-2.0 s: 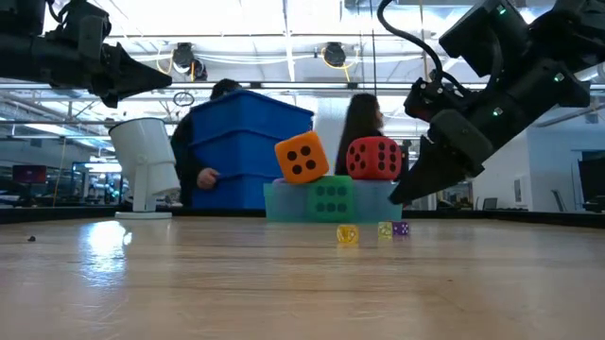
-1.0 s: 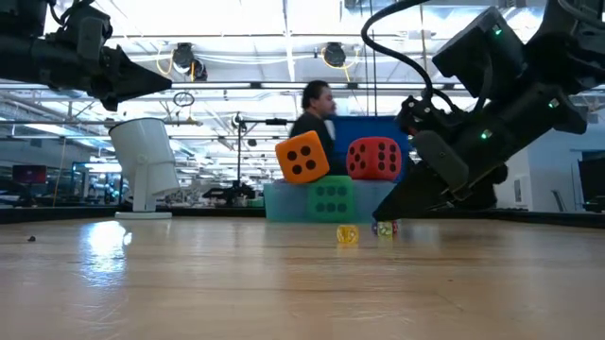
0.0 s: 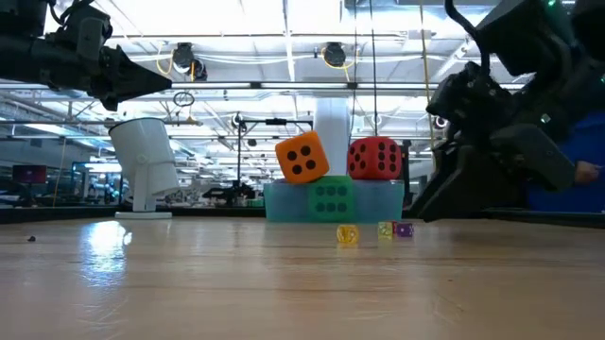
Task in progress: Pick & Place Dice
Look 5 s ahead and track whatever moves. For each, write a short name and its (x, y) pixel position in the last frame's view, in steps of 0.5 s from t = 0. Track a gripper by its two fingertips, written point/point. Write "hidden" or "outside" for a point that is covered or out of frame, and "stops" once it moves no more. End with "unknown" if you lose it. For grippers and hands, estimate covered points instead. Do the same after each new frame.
robot's left gripper: (171, 80)/(171, 79) (171, 83)/(171, 82) (171, 83)/(171, 82) (171, 83)/(171, 82) (171, 82)/(171, 81) (171, 83)/(171, 82) (171, 83)/(171, 82) (171, 83)/(171, 82) (171, 81)/(171, 80) (230, 56)/(230, 55) (331, 76)/(332, 75)
robot's right gripper: (425, 218)/(417, 214) (415, 241)/(410, 236) (414, 244)/(410, 240) (405, 202)/(404, 201) (379, 139)/(381, 139) (368, 168)/(370, 167) (371, 174)/(376, 173) (374, 183)/(383, 179) (365, 172)/(372, 166) (359, 156)/(366, 148) (359, 144)/(366, 134)

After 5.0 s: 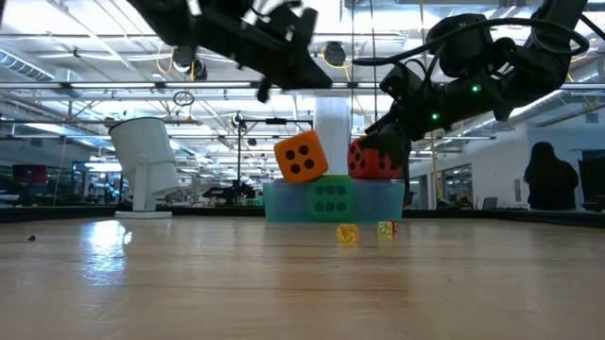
small red die: (391, 228) (391, 228) (391, 228) (391, 228) (391, 228) (391, 228) (391, 228) (391, 228) (393, 228) (408, 228) (408, 228)
robot's left gripper: (331, 76)/(332, 75) (363, 112)/(363, 112) (358, 122)/(358, 122) (349, 78)/(349, 78) outside (187, 59)/(187, 58) (189, 53)/(188, 52) stops
robot's right gripper: (359, 144)/(366, 134) (357, 137)/(364, 126) (356, 133)/(363, 122) (367, 125)/(376, 113) (385, 60)/(384, 63) (435, 116)/(423, 127) (429, 118)/(420, 126) (397, 183)/(391, 182) (385, 215)/(381, 213) (390, 232)/(386, 230) (400, 199)/(395, 201)

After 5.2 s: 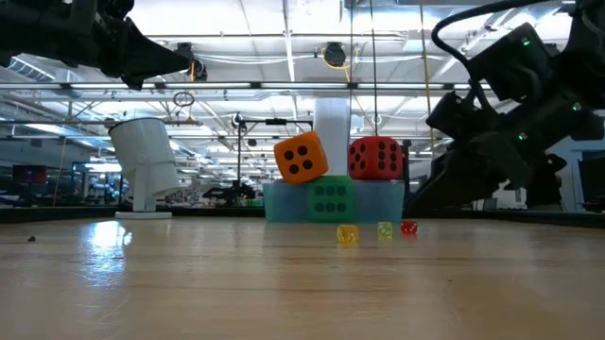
robot's right gripper: (411, 209)/(407, 208) (417, 219)/(407, 215) (414, 217)/(404, 213) (408, 206)/(398, 205) (403, 188)/(392, 191) (405, 192)/(395, 195) (406, 193)/(395, 195) (406, 192)/(396, 196) (402, 204)/(394, 205) (400, 201)/(393, 201) (395, 192)/(388, 194)

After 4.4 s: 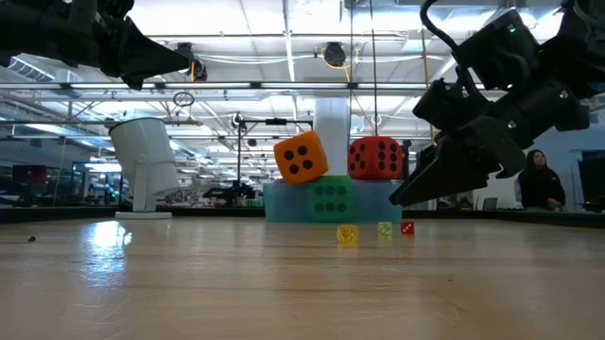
robot's right gripper: (400, 201)/(393, 202) (395, 192)/(388, 194) (396, 193)/(389, 195) (396, 194)/(389, 196) (401, 207)/(395, 203) (411, 220)/(407, 217) (416, 229)/(415, 226) (412, 228)/(414, 227) (413, 228)/(414, 227) (414, 229)/(414, 227) (411, 224)/(402, 213)

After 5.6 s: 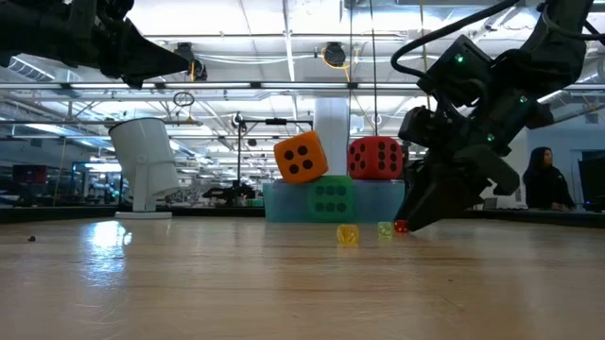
robot's left gripper: (188, 57)/(188, 55) (188, 57)/(188, 55) (189, 58)/(188, 57) (189, 58)/(188, 57) (189, 59)/(188, 57) (189, 59)/(188, 57) (189, 58)/(188, 56) (189, 56)/(189, 55) (190, 54)/(189, 53) (184, 6)/(184, 6) (237, 106)/(236, 102)
robot's right gripper: (409, 226)/(398, 223) (414, 231)/(403, 226) (402, 214)/(392, 211) (405, 238)/(395, 233) (413, 239)/(403, 234) (405, 231)/(402, 230) (369, 158)/(371, 157) (365, 183)/(370, 178) (352, 158)/(358, 153) (400, 51)/(400, 54) (425, 78)/(425, 78)

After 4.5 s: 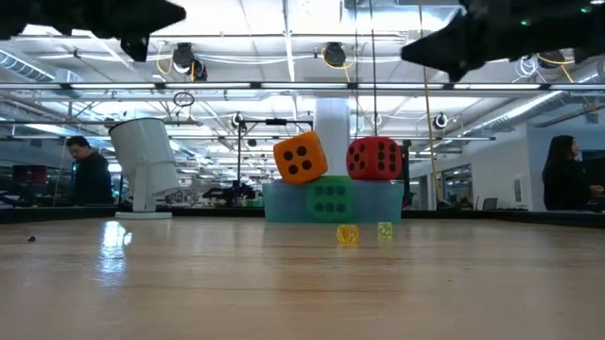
small amber yellow die: (348, 233) (348, 233) (348, 233) (348, 233) (348, 233) (346, 233) hidden hidden hidden hidden (436, 220)
large orange die: (301, 157) (301, 157) (301, 157) (301, 157) (301, 157) (301, 157) (301, 157) (301, 157) (297, 158) (291, 159) (287, 160)
robot's left gripper: (184, 6)/(184, 6) (237, 106)/(236, 102) (322, 141)/(335, 124) (341, 207)/(361, 204) (342, 225)/(363, 227) (340, 236)/(356, 240) (360, 208)/(362, 208) (383, 120)/(386, 120) (374, 159)/(390, 161) (363, 42)/(378, 37) outside
robot's right gripper: (400, 51)/(400, 54) (425, 78)/(425, 78) (427, 89)/(427, 90) (429, 96)/(429, 96) (429, 96)/(429, 96) (429, 97)/(429, 98) (429, 97)/(429, 98) (429, 94)/(429, 95) (429, 95)/(429, 95) (431, 101)/(431, 101) (433, 121)/(433, 121)

